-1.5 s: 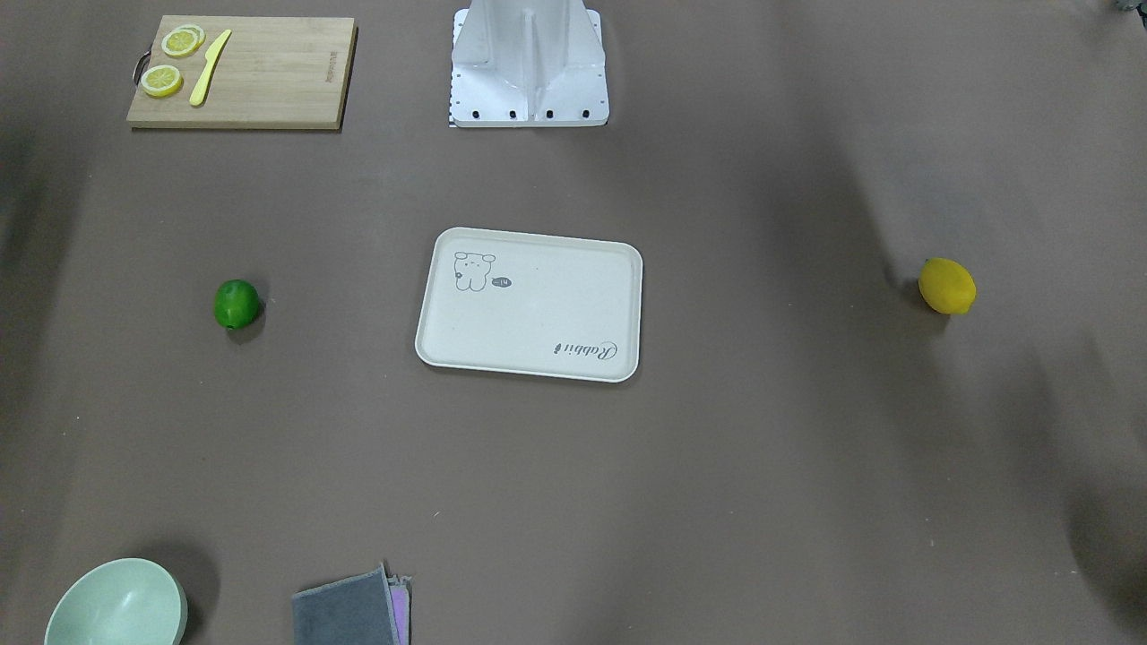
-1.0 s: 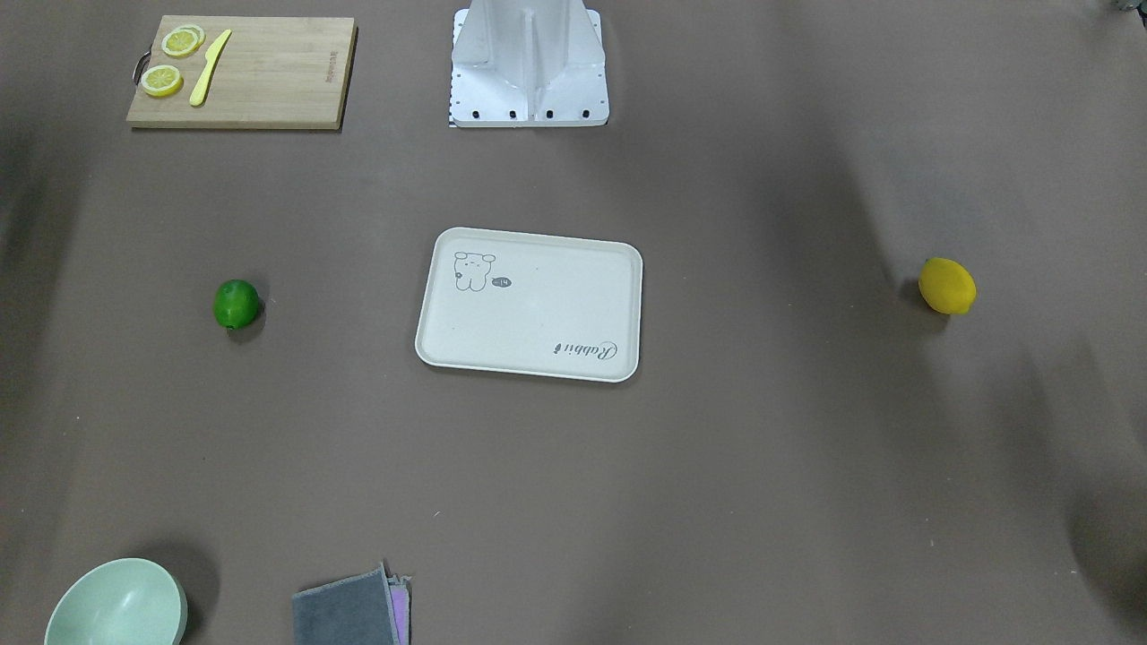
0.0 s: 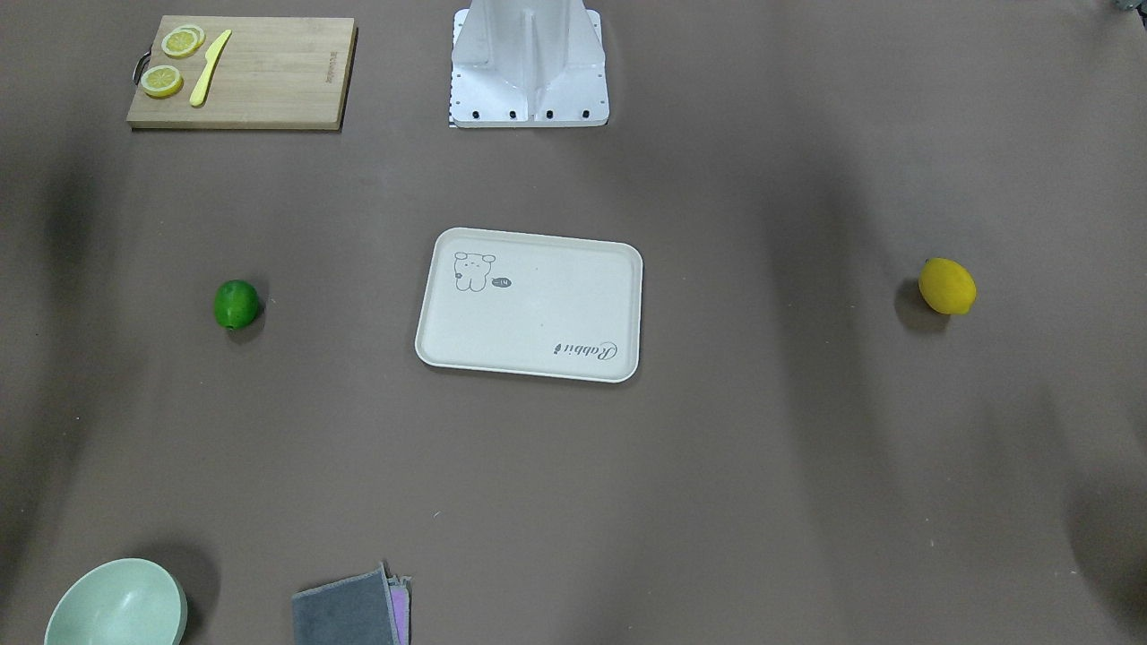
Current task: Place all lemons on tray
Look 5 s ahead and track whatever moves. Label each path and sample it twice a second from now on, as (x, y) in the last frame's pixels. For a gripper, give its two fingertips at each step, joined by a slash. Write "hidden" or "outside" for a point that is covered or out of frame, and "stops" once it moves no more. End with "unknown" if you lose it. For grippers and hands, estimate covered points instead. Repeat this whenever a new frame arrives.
green lime: (237, 305) (237, 305) (237, 305) (237, 305) (237, 305) (237, 305) (237, 305) (256, 302) (302, 295) (364, 288) (424, 289)
yellow lemon: (946, 287) (946, 287) (946, 287) (946, 287) (946, 287) (946, 287) (946, 287) (944, 283) (938, 275) (959, 283) (966, 302)
robot's left gripper: outside outside/(1145, 279) (1137, 271)/(1075, 284) (1068, 277)/(1010, 289) (1012, 292)/(961, 304) (983, 294)/(933, 307) (970, 283)/(922, 295) (965, 282)/(924, 291) (950, 278)/(916, 285) (966, 278)/(929, 284) (1001, 301)/(954, 307)
robot's right gripper: outside (76, 294)/(4, 297) (186, 288)/(117, 293) (236, 289)/(169, 292) (247, 291)/(182, 292) (260, 299)/(198, 302) (260, 302)/(218, 305) (262, 302)/(227, 305) (315, 297)/(279, 300) (389, 277)/(353, 281) (455, 286)/(421, 294)

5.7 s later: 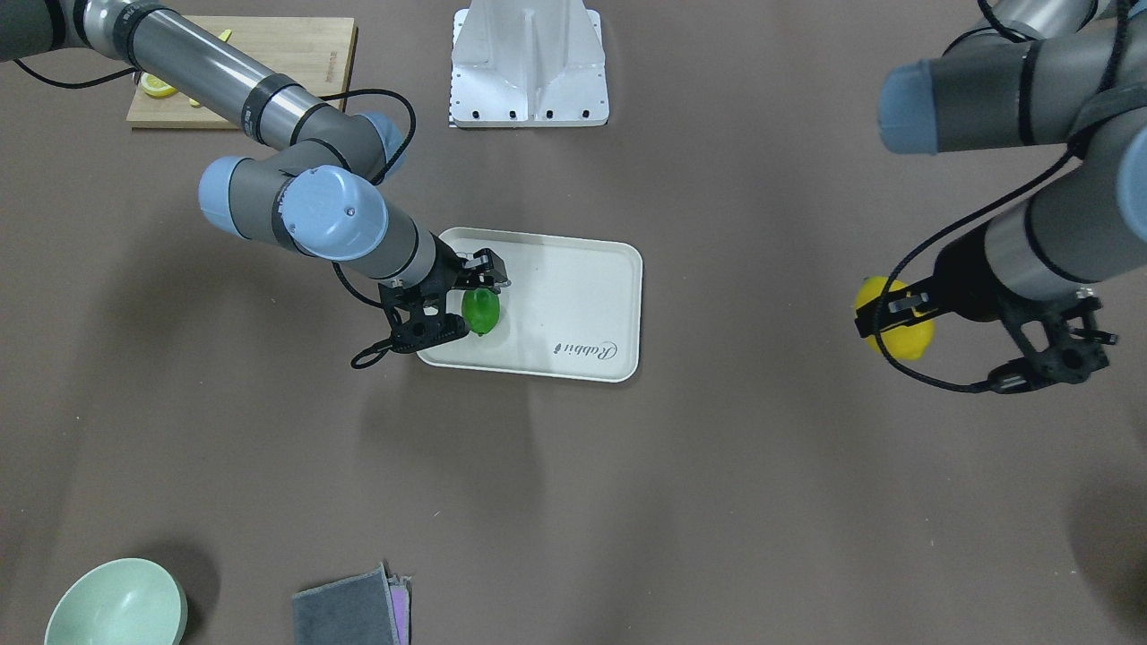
yellow lemon: (894, 319) (787, 306) (679, 293) (596, 287) (584, 299) stops
robot's left gripper: (918, 313)/(867, 326) (780, 296)/(732, 311) (668, 270)/(622, 285) (612, 283)/(569, 298) (603, 291)/(562, 304) (607, 291)/(567, 302) (615, 286)/(558, 301) (668, 289)/(607, 306) (811, 290)/(747, 306) (988, 301)/(922, 313) (1137, 307)/(1072, 317)
robot's right gripper: (492, 286)/(442, 302) (459, 307)/(400, 324) (375, 334)/(315, 349) (319, 341)/(259, 358) (249, 277)/(191, 298) (188, 226)/(131, 248) (100, 233)/(38, 250) outside outside outside outside

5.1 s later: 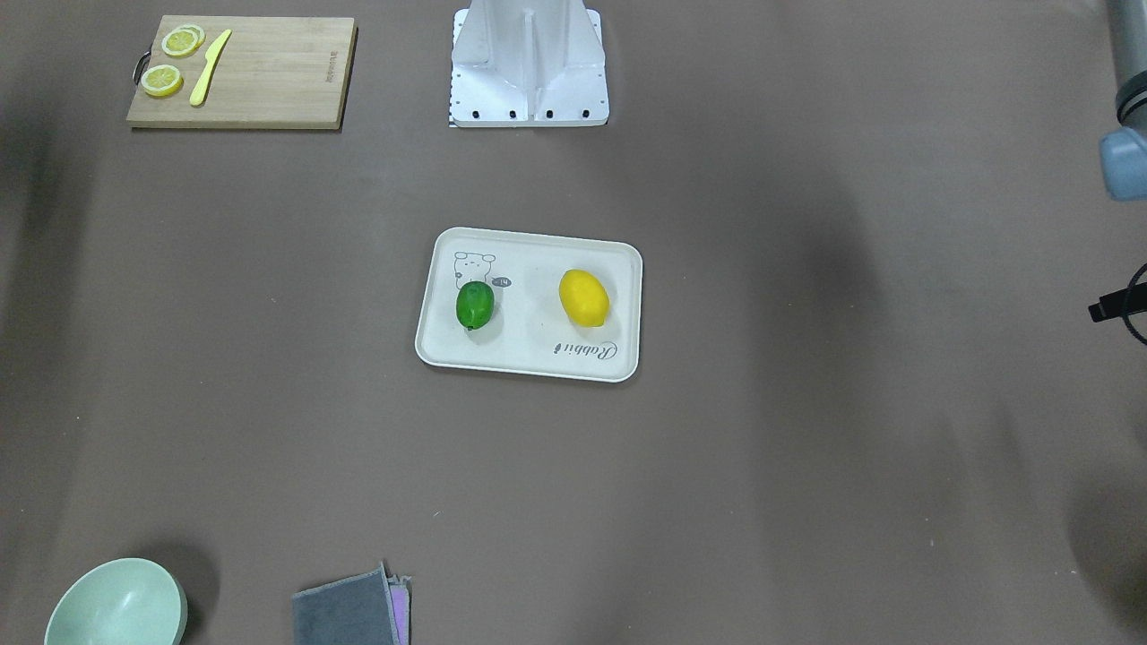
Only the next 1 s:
robot's left gripper: outside/(1088, 316) outside/(1139, 256) outside

